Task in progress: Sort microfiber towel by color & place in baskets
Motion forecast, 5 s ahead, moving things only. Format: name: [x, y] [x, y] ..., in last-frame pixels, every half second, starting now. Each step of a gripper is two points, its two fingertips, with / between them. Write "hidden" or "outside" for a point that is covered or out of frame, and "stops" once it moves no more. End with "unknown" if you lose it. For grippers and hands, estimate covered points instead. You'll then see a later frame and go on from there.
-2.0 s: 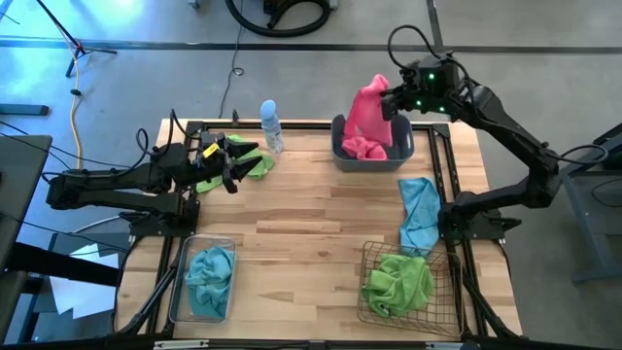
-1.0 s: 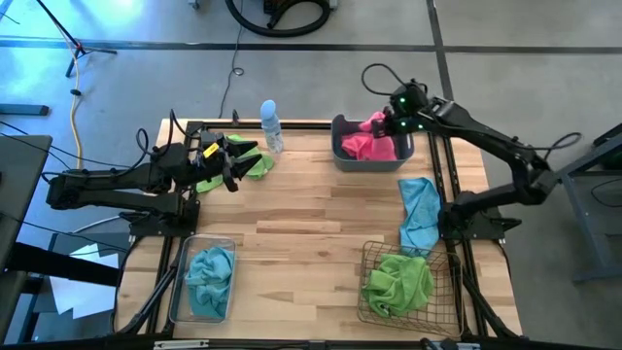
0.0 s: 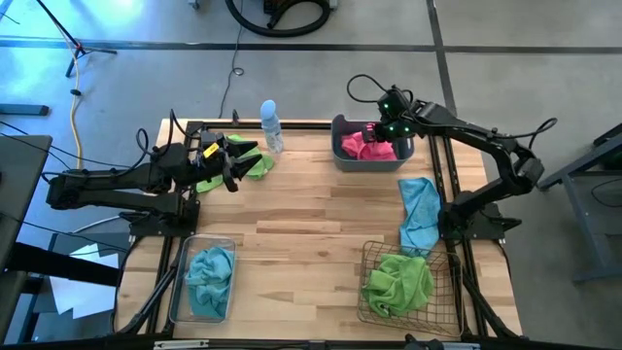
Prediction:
robot's right gripper: [373, 138]/[373, 138] [374, 137]/[374, 137] [375, 147]/[375, 147] [378, 154]/[378, 154] [373, 150]/[379, 150] [370, 143]/[379, 143] [393, 142]/[400, 140] [401, 149]/[401, 149] [395, 153]/[395, 153] [399, 163]/[399, 163] [391, 159]/[391, 159]

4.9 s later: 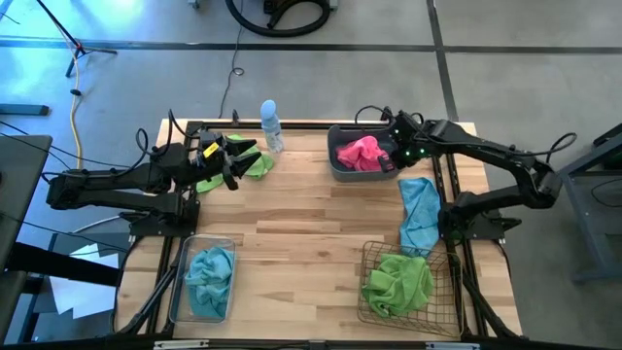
blue towel: [419, 216] [419, 216] [419, 216] [419, 216] [419, 216] [419, 217] [418, 218] [411, 218] [391, 216] [365, 211] [340, 205]
robot's left gripper: [257, 141]/[261, 153] [257, 141]/[261, 153] [257, 141]/[261, 153] [257, 141]/[261, 153] [257, 141]/[261, 153] [257, 141]/[261, 153] [257, 141]/[261, 153] [257, 141]/[261, 153] [257, 141]/[261, 153] [253, 139]/[257, 151] [233, 127]/[236, 140]
robot's right gripper: [393, 165]/[393, 165] [383, 154]/[383, 154] [373, 196]/[374, 195] [392, 225]/[399, 213] [410, 227]/[418, 211] [417, 229]/[426, 215] [412, 230]/[423, 217] [399, 233]/[411, 222] [385, 231]/[397, 223] [397, 226]/[397, 226] [365, 205]/[365, 205]

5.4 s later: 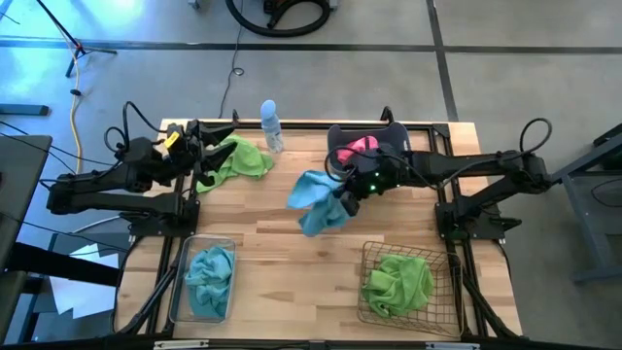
blue towel: [319, 201] [300, 197] [285, 195] [284, 199] [289, 203] [291, 204] [292, 204] [288, 203] [269, 199] [252, 196] [266, 201]
robot's left gripper: [234, 128]/[237, 142] [254, 151]/[253, 167] [272, 162]/[267, 179] [282, 169]/[277, 186] [293, 179]/[285, 197] [301, 183]/[293, 201] [300, 185]/[296, 197] [296, 190]/[296, 190] [274, 177]/[274, 177] [252, 178]/[252, 178] [262, 182]/[262, 182]
robot's right gripper: [333, 194]/[333, 194] [304, 196]/[304, 196] [295, 187]/[295, 187] [294, 188]/[294, 188] [292, 179]/[292, 179] [292, 179]/[292, 179] [292, 179]/[292, 179] [293, 179]/[293, 174] [323, 182]/[326, 164] [344, 197]/[351, 180] [373, 207]/[379, 191]

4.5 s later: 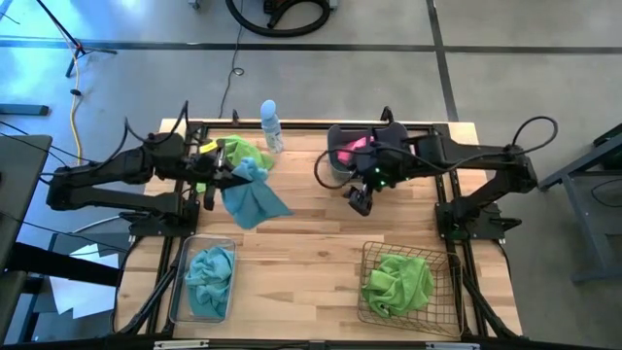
blue towel: [252, 196] [266, 201] [263, 253] [216, 277] [207, 280] stops
robot's left gripper: [252, 178]/[252, 178] [262, 182]/[262, 182] [268, 231]/[268, 231] [219, 269]/[219, 269] [214, 275]/[214, 275] [228, 265]/[228, 265] [223, 269]/[223, 269] [215, 277]/[215, 277] [213, 275]/[213, 275] [221, 275]/[221, 275] [220, 277]/[220, 278]
robot's right gripper: [344, 197]/[351, 180] [373, 207]/[379, 191] [371, 235]/[373, 218] [370, 242]/[371, 225] [368, 238]/[370, 221] [367, 234]/[369, 217] [366, 232]/[369, 216] [365, 226]/[370, 210] [363, 220]/[369, 205] stops

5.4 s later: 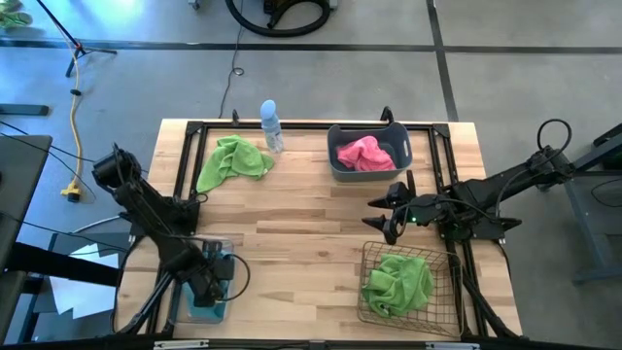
robot's left gripper: [218, 276]/[218, 281] [216, 272]/[214, 286] [206, 276]/[204, 291] [202, 275]/[200, 289] [200, 279]/[198, 292] [205, 281]/[202, 294] [211, 285]/[211, 285] [208, 277]/[208, 277] [207, 263]/[207, 263] [208, 269]/[208, 269] [202, 271]/[202, 271]

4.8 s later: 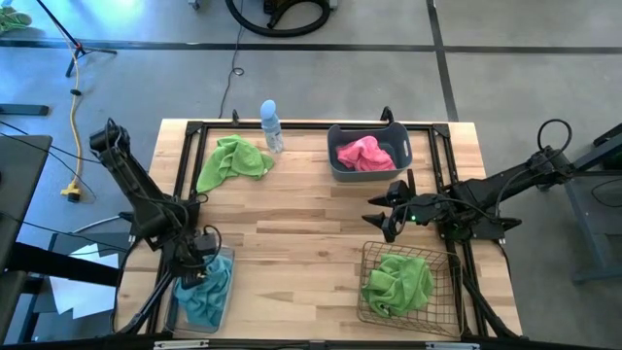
green towel: [233, 162] [233, 162] [233, 162] [233, 162] [233, 162] [233, 162] [233, 163] [233, 164] [233, 166] [235, 166] [246, 159]
robot's left gripper: [205, 271]/[205, 272] [198, 268]/[198, 268] [216, 256]/[216, 257] [263, 230]/[263, 233] [263, 175]/[269, 191] [234, 165]/[246, 176] [224, 156]/[238, 163] [226, 154]/[240, 159] [226, 159]/[240, 164] [232, 171]/[233, 171] [242, 159]/[242, 159]
robot's right gripper: [362, 217]/[368, 203] [362, 217]/[368, 203] [362, 217]/[368, 203] [362, 218]/[368, 204] [363, 220]/[368, 204] [359, 193]/[368, 181] [360, 161]/[372, 155] [360, 159]/[371, 152] [359, 161]/[370, 154] [359, 163]/[369, 155] [358, 166]/[367, 157]

